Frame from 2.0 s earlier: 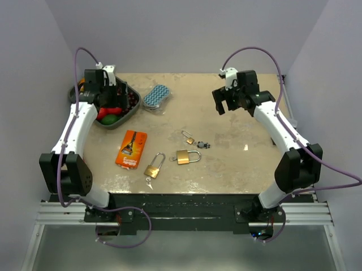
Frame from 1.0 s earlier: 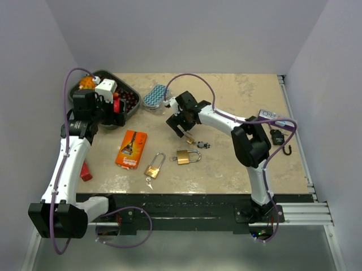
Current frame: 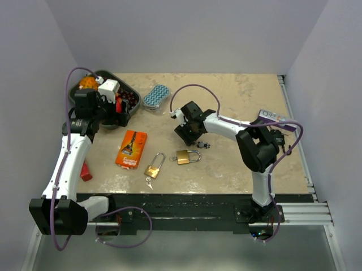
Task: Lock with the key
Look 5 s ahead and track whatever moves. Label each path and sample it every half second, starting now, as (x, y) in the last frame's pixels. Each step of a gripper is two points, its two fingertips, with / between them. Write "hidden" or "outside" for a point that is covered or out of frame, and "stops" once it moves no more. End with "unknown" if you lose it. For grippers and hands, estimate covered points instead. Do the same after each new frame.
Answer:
key with figurine keychain: (202, 145) (201, 144) (197, 141) (196, 143) (196, 146) (196, 145) hidden (183, 142) (184, 141) (185, 139) (191, 141)
robot's left gripper: (111, 111)/(130, 116) (112, 111)/(131, 117) (117, 107)/(135, 115) (140, 113)/(147, 134) (167, 127)/(169, 143) (173, 132)/(174, 138) (172, 135)/(172, 135) (173, 132)/(173, 132) (175, 131)/(175, 131) stops
robot's right gripper: (187, 144)/(194, 137) (187, 145)/(192, 139) (190, 141)/(191, 138) (187, 130)/(188, 125) (188, 138)/(189, 133) (184, 143)/(184, 138) (183, 145)/(186, 125) (189, 142)/(192, 122) (184, 140)/(185, 126) (182, 134)/(183, 131) (183, 135)/(183, 132)

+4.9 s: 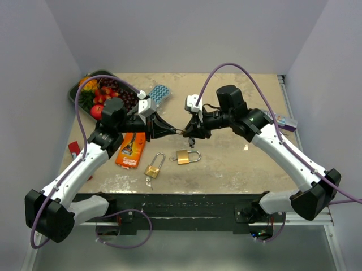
small brass padlock: (181, 132) (183, 133) (183, 133) (182, 134) (179, 130) (177, 126) (177, 126) (178, 126) (175, 117) (171, 109) (167, 111)
key with figurine keychain: (191, 141) (190, 141) (190, 141) (191, 143) (188, 140) (183, 132) (189, 136) (182, 135) (185, 133) (207, 119) (221, 104)
robot's left gripper: (177, 131)/(177, 131) (180, 131)/(180, 131) (181, 131)/(181, 131) (180, 134)/(180, 134) (173, 124)/(173, 125) (172, 123)/(172, 123) (172, 123)/(172, 123) (173, 122)/(173, 122) (172, 119)/(172, 119) (166, 104)/(166, 104) (162, 108)/(162, 108)
robot's right gripper: (182, 135)/(183, 132) (183, 136)/(184, 133) (182, 137)/(183, 134) (180, 139)/(180, 136) (179, 129)/(181, 116) (183, 126)/(184, 116) (185, 129)/(185, 122) (185, 129)/(185, 125) (187, 126)/(187, 125) (211, 113)/(211, 113) (225, 97)/(225, 97)

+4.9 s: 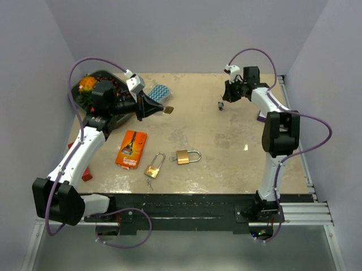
small brass padlock: (167, 110) (164, 117) (172, 117) (176, 118) (176, 120) (199, 98) hidden hidden hidden (213, 101) (213, 101)
robot's left gripper: (163, 107)/(163, 107) (160, 115)/(160, 115) (169, 115)/(169, 115) (174, 115)/(174, 115) (173, 116)/(174, 116) (142, 97)/(154, 98) (125, 99)/(141, 102) (122, 106)/(139, 109) (125, 110)/(141, 115) (142, 147)/(155, 158) (151, 156)/(163, 169)
robot's right gripper: (223, 99)/(223, 99) (224, 94)/(230, 92) (201, 97)/(213, 85) (176, 128)/(183, 111) (177, 121)/(178, 119) (199, 105)/(203, 102) (205, 106)/(209, 105) (211, 106)/(216, 106) (208, 102)/(218, 102) (207, 82)/(225, 81) (220, 88)/(242, 82)

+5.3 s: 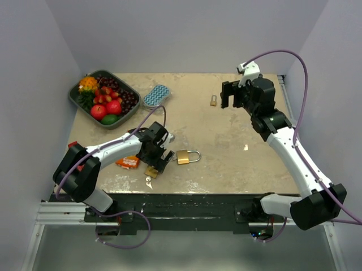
long-shackle brass padlock: (154, 167) (154, 167) (162, 136) (170, 96) (173, 82) (177, 80) (175, 81) (180, 96) (185, 112) (184, 120) (183, 121)
silver keys on a ring: (149, 182) (148, 182) (159, 153) (169, 116) hidden hidden hidden hidden (200, 125) hidden hidden
robot's left gripper: (147, 162)/(161, 172) (147, 167)/(157, 173) (152, 151)/(163, 154) (165, 101)/(175, 99) (170, 91)/(179, 86) (174, 89)/(182, 82) (174, 90)/(181, 83) (151, 89)/(160, 87) (160, 110)/(161, 124) (167, 116)/(168, 126) (167, 116)/(168, 126)
robot's right gripper: (222, 93)/(244, 88) (223, 96)/(245, 91) (216, 105)/(235, 99) (198, 111)/(213, 105) (175, 104)/(188, 97) (171, 94)/(178, 91) (173, 91)/(176, 90) (187, 96)/(189, 95) (189, 122)/(190, 120) (190, 130)/(191, 127) (188, 131)/(188, 128)

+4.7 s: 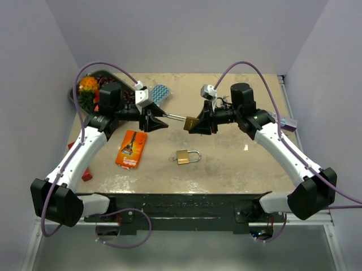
long-shackle brass padlock: (184, 121) (183, 122) (182, 123) (184, 123) (185, 123) (181, 123) (176, 118) (174, 116) (175, 119) (176, 120) (172, 113)
silver keys on a ring: hidden hidden hidden hidden hidden (195, 135) (191, 125) (189, 123) (191, 128) (192, 129) (198, 129)
robot's left gripper: (167, 115)/(168, 125) (168, 116)/(169, 125) (170, 123)/(170, 124) (174, 125)/(174, 126) (178, 123)/(178, 124) (180, 123)/(180, 124) (170, 115)/(170, 116) (169, 114)/(169, 115) (171, 118)/(171, 118) (172, 118)/(172, 118) (169, 113)/(169, 114)
robot's right gripper: (189, 130)/(189, 128) (188, 131)/(188, 128) (187, 130)/(187, 128) (188, 130)/(188, 127) (188, 129)/(188, 126) (183, 134)/(184, 130) (187, 132)/(188, 120) (191, 128)/(192, 120) (190, 125)/(191, 121) (190, 125)/(190, 124) (195, 125)/(195, 124)

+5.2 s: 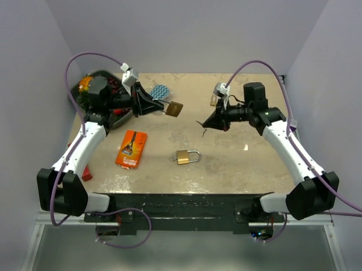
long-shackle brass padlock: (169, 107) (166, 110) (167, 118) (175, 127) (184, 130) (188, 129) (191, 127) (200, 121) (210, 121) (213, 121) (217, 120)
silver keys on a ring: (203, 128) (223, 121) (224, 124) (228, 123) (229, 123) hidden hidden hidden (229, 123) stops
robot's left gripper: (164, 105)/(164, 106) (162, 108)/(162, 109) (162, 117)/(163, 117) (173, 127)/(173, 128) (182, 126)/(182, 126) (187, 125)/(187, 125) (187, 125)/(187, 125) (154, 108)/(164, 108) (129, 96)/(146, 101) (128, 104)/(146, 108) (132, 107)/(148, 112)
robot's right gripper: (204, 124)/(204, 124) (222, 119)/(223, 119) (225, 121)/(225, 121) (228, 122)/(231, 121) (208, 111)/(221, 98) (186, 135)/(195, 117) (188, 133)/(192, 123) (203, 128)/(212, 123) (204, 122)/(215, 122) (209, 122)/(219, 123) (204, 119)/(221, 119)

